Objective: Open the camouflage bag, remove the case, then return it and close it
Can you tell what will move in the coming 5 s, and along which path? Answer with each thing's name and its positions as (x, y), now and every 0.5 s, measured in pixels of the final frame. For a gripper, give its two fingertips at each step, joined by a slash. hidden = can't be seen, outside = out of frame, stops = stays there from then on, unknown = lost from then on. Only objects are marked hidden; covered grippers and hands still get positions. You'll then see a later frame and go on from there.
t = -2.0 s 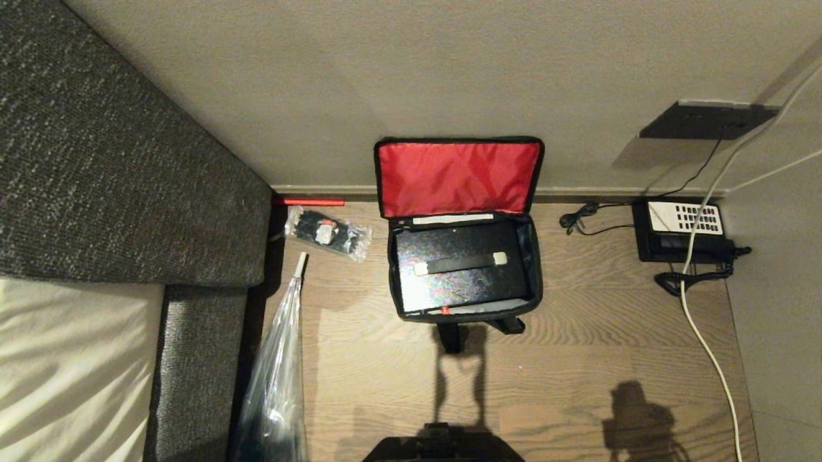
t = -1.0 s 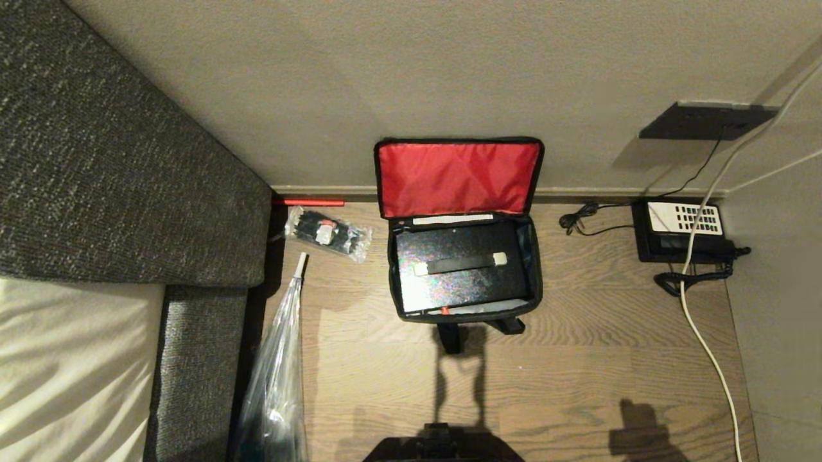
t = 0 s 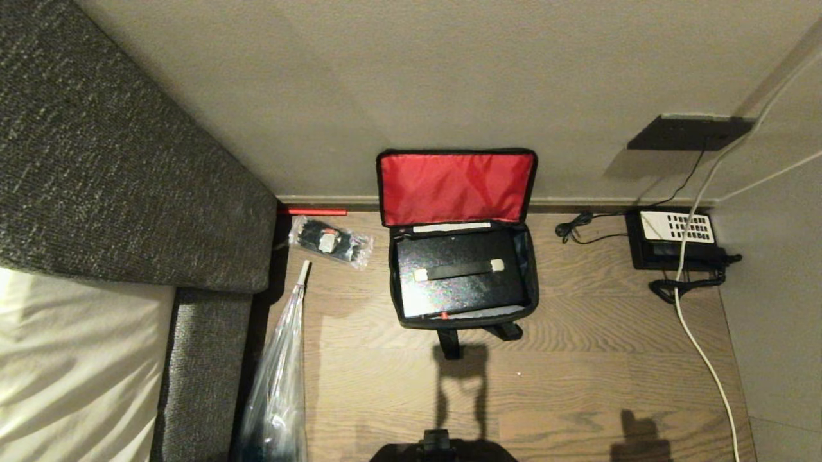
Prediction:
camouflage bag with red lining: (460, 244) (457, 262) (454, 281) (452, 298) (452, 299) (451, 290) stops
black case with handle: (460, 273) (457, 288) (454, 304) (453, 318) (453, 319) (452, 309) stops
robot's right gripper: outside outside outside outside outside outside outside outside outside outside (587, 277)/(588, 276)

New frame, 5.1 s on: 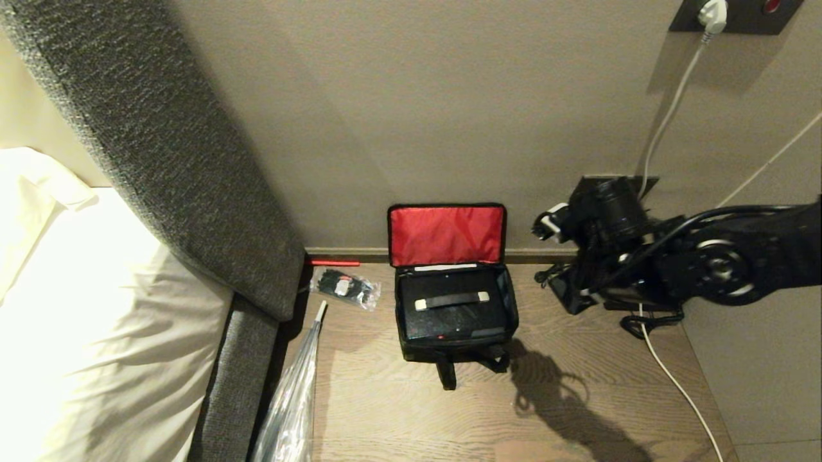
camouflage bag with red lining: (451, 285) (451, 285) (451, 285) (451, 285) (451, 285) (451, 285) (451, 283) (453, 273) (455, 254) (457, 235) (458, 233)
black case with handle: (452, 304) (452, 304) (452, 304) (452, 304) (452, 304) (452, 304) (453, 303) (454, 295) (456, 278) (457, 262) (458, 261)
robot's right gripper: (568, 277)/(569, 277) (487, 301)/(493, 294) (478, 341)/(496, 308) (504, 356)/(528, 311) (504, 361)/(529, 310) (508, 359)/(534, 307) (508, 359)/(535, 307) (508, 357)/(535, 304) (507, 355)/(535, 303) (505, 352)/(533, 300) (499, 342)/(528, 291)

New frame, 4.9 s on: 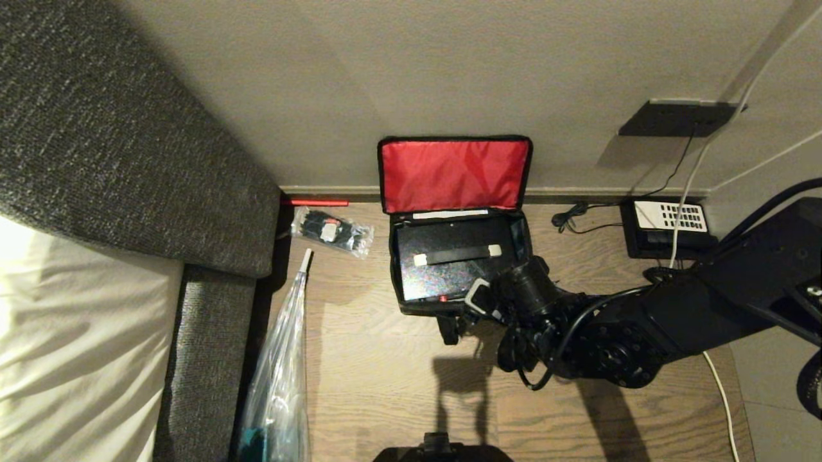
robot's right gripper: (501, 346)/(529, 295) (498, 341)/(527, 290) (501, 337)/(528, 286) (489, 317)/(511, 267) (481, 290)/(507, 245) (510, 295)/(534, 249) (473, 270)/(483, 223) (463, 274)/(465, 230) (456, 285)/(461, 243) (453, 279)/(457, 239) (459, 278)/(458, 239)

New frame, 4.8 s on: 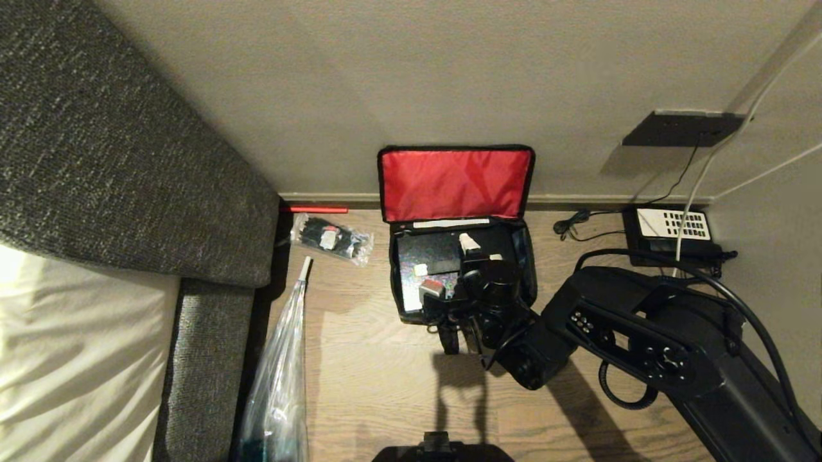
robot's right gripper: (458, 278)/(458, 239) (457, 273)/(457, 235) (455, 263)/(457, 226) (454, 264)/(457, 227) (454, 261)/(458, 224) stops

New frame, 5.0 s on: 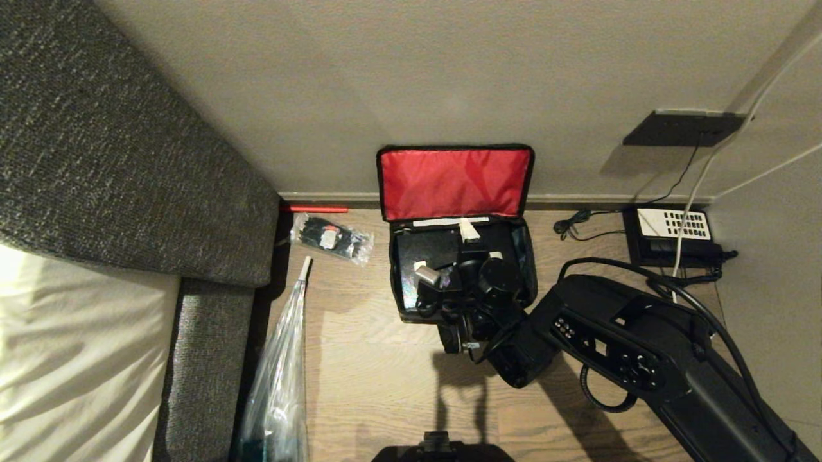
black case with handle: (459, 266) (459, 266) (459, 266) (460, 265) (464, 261) (464, 254) (464, 253) (462, 253) (463, 251) stops
robot's right gripper: (454, 256)/(459, 219) (455, 256)/(459, 220) (455, 257)/(458, 222) (457, 251)/(459, 235) (455, 242)/(455, 239) (455, 234)/(455, 231) (456, 232)/(456, 229) (452, 233)/(453, 229) (456, 232)/(457, 228) (463, 218)/(464, 215) (460, 228)/(461, 224)

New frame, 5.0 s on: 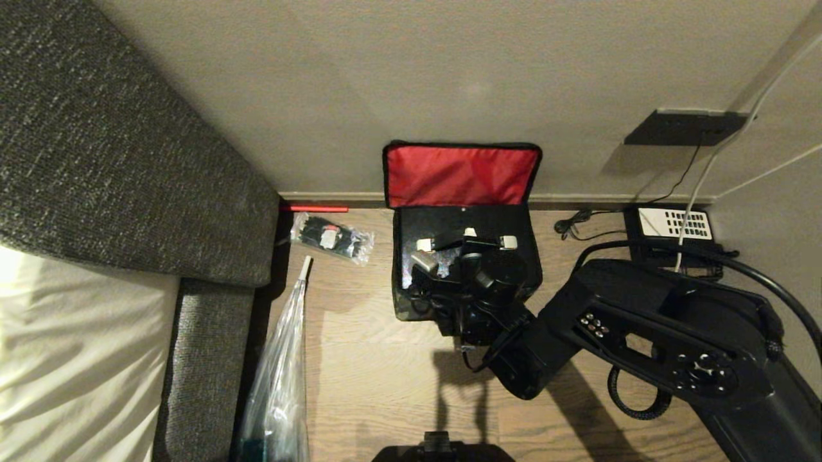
black case with handle: (467, 248) (463, 253) (459, 258) stops
robot's right gripper: (460, 228)/(461, 224) (459, 229)/(460, 228) (460, 248)/(460, 247) (461, 265)/(464, 242) (460, 277)/(463, 244) (455, 276)/(457, 239) (454, 274)/(459, 236) (451, 273)/(458, 237) (452, 263)/(461, 228) (456, 254)/(466, 220) (457, 249)/(468, 216)

